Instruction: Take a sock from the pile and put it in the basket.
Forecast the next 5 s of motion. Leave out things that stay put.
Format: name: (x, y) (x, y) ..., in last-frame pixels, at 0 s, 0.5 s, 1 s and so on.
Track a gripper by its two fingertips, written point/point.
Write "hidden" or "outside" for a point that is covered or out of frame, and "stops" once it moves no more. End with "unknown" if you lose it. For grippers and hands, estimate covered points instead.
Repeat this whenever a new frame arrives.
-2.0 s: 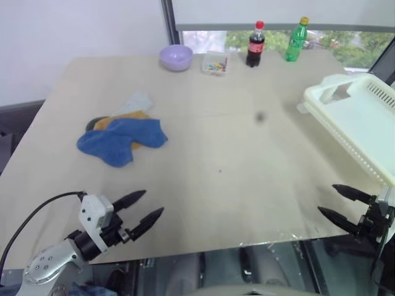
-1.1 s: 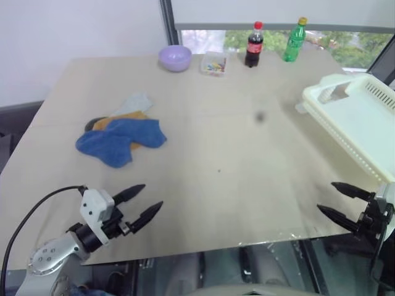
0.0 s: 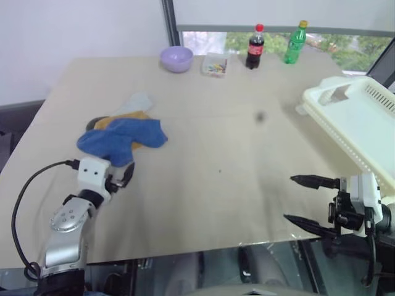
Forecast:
blue sock: (106, 147) (109, 146) (193, 162) (233, 176) (258, 184) (256, 183) (251, 178) (241, 175) (238, 180) (237, 183) (238, 187)
left gripper: (105, 159)/(135, 162) (122, 154)/(128, 156) (209, 171)/(212, 173) (240, 172)/(243, 176) (260, 156)/(263, 160) (244, 159)/(248, 163) (221, 169)/(223, 173) (215, 179)/(218, 184) (213, 166)/(216, 170) (222, 169)/(225, 173) (220, 184)/(223, 187)
right gripper: (290, 178)/(283, 215) (291, 182)/(284, 220) (294, 181)/(286, 217) (297, 189)/(282, 214) (286, 197)/(270, 211) (276, 198)/(268, 202) (276, 190)/(275, 193) (269, 177)/(268, 180) (265, 184)/(264, 186) (262, 184)/(262, 187) (264, 180)/(264, 182)

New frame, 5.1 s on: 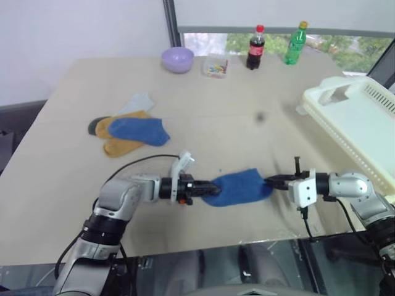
blue sock: (140, 131) (141, 131) (141, 130) (143, 129) (150, 130) (188, 137) (233, 144) (240, 146) (245, 146) (244, 143) (243, 140)
left gripper: (219, 187)/(222, 191) (204, 170)/(209, 173) (178, 144)/(187, 148) (155, 136)/(168, 138) (165, 137)/(169, 138) (204, 143)/(207, 145) (242, 144)/(245, 147) (236, 132)/(239, 134) (227, 130)/(231, 132) (223, 128)/(226, 130) (219, 126)/(222, 128)
right gripper: (265, 179)/(264, 181) (274, 170)/(273, 188) (286, 162)/(277, 188) (289, 160)/(277, 187) (291, 159)/(278, 187) (295, 160)/(281, 187) (298, 158)/(281, 179) (288, 155)/(269, 164) (275, 155)/(257, 158) (273, 151)/(261, 153) (271, 147)/(266, 149)

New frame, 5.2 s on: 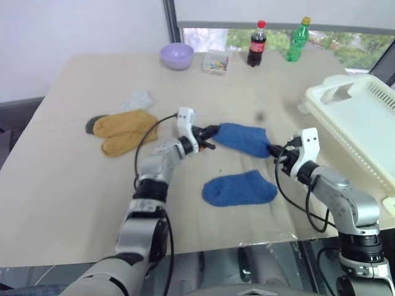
blue sock: (243, 139) (237, 173) (239, 183) (242, 186) (245, 190) (248, 194) (248, 195) (248, 186) stops
left gripper: (218, 126)/(220, 128) (207, 161)/(209, 162) (209, 178)/(212, 181) (213, 184)/(215, 187) (218, 181)/(220, 184) (219, 180)/(221, 183) (218, 180)/(221, 183) (220, 177)/(222, 180) (218, 180)/(221, 183) stops
right gripper: (270, 145)/(267, 147) (258, 164)/(256, 167) (263, 175)/(260, 177) (272, 176)/(264, 183) (261, 171)/(250, 191) (264, 172)/(256, 195) (270, 190)/(266, 199) (270, 183)/(268, 186) (270, 176)/(269, 179) (270, 170)/(264, 180) (259, 169)/(255, 186)

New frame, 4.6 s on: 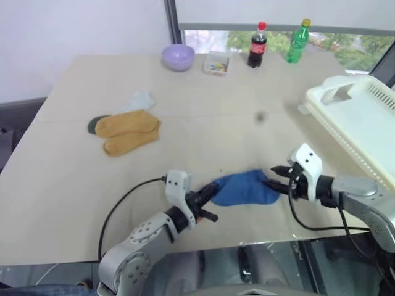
blue sock: (246, 187) (246, 187) (245, 187) (244, 187) (244, 186) (248, 186) (252, 185) (257, 186) (260, 187) stops
left gripper: (217, 183)/(219, 185) (217, 182)/(219, 184) (214, 182)/(226, 184) (209, 179)/(222, 181) (223, 188)/(228, 192) (233, 177)/(238, 180) (244, 166)/(248, 169) (237, 166)/(241, 167) (225, 166)/(230, 162) (219, 170)/(224, 167) (233, 192)/(238, 194)
right gripper: (270, 169)/(262, 181) (256, 170)/(253, 187) (249, 177)/(248, 194) (248, 179)/(246, 195) (247, 179)/(243, 195) (248, 179)/(244, 195) (248, 179)/(244, 195) (257, 176)/(249, 193) (268, 172)/(256, 191) (273, 168)/(258, 189) (271, 168)/(257, 190)

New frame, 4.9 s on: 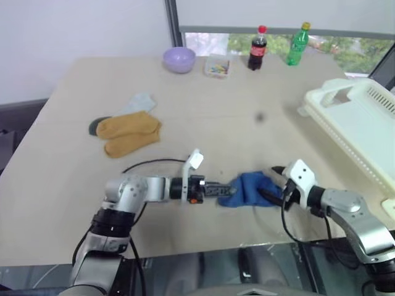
blue sock: (250, 191) (254, 192) (254, 192) (255, 191) (257, 189) (258, 188) (263, 191) (274, 198) (275, 199) (277, 200) (270, 199)
blue sock: (260, 188) (259, 187) (259, 187) (259, 187) (259, 187) (259, 187) (263, 190) (274, 198) (276, 199) (278, 200) (271, 199)
left gripper: (232, 189)/(236, 191) (239, 205)/(243, 207) (239, 209)/(244, 212) (241, 200)/(245, 201) (243, 190)/(247, 191) (248, 183)/(252, 183) (258, 184)/(261, 183) (263, 187)/(268, 187) (262, 186)/(267, 188) (260, 185)/(267, 190) (248, 177)/(253, 201)
right gripper: (271, 168)/(257, 190) (270, 167)/(256, 189) (270, 167)/(256, 189) (270, 167)/(256, 189) (270, 167)/(256, 189) (269, 166)/(256, 190) (277, 171)/(264, 195) (296, 184)/(281, 207) (294, 187)/(278, 204) (293, 190)/(275, 200) (284, 196)/(270, 200)

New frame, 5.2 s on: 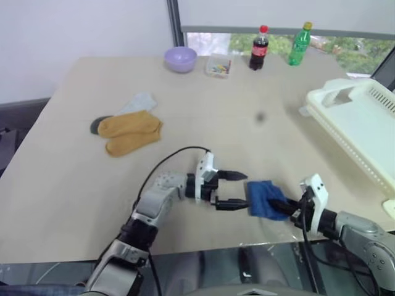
blue sock: (268, 200) (293, 150) (323, 165) (321, 164) (320, 163) (318, 160) (315, 155) (285, 162) (333, 125) (367, 135) (369, 136)
blue sock: (268, 200) (294, 150) (324, 165) (322, 164) (321, 163) (319, 160) (315, 155) (285, 162) (334, 125) (367, 135) (369, 136)
left gripper: (248, 177)/(252, 203) (248, 148)/(256, 176) (253, 144)/(262, 172) (248, 143)/(257, 170) (247, 143)/(256, 170) (246, 143)/(256, 170) (245, 142)/(256, 169) (245, 142)/(255, 169) (248, 140)/(259, 167) (246, 141)/(257, 166) (221, 150)/(235, 173)
right gripper: (281, 199)/(268, 201) (300, 149)/(294, 151) (390, 112)/(386, 113) (332, 156)/(310, 171) (329, 160)/(305, 172) (325, 162)/(299, 170) (320, 158)/(314, 163) (290, 165)/(283, 168) (337, 130)/(331, 134) (362, 140)/(353, 144) (324, 153)/(306, 165)

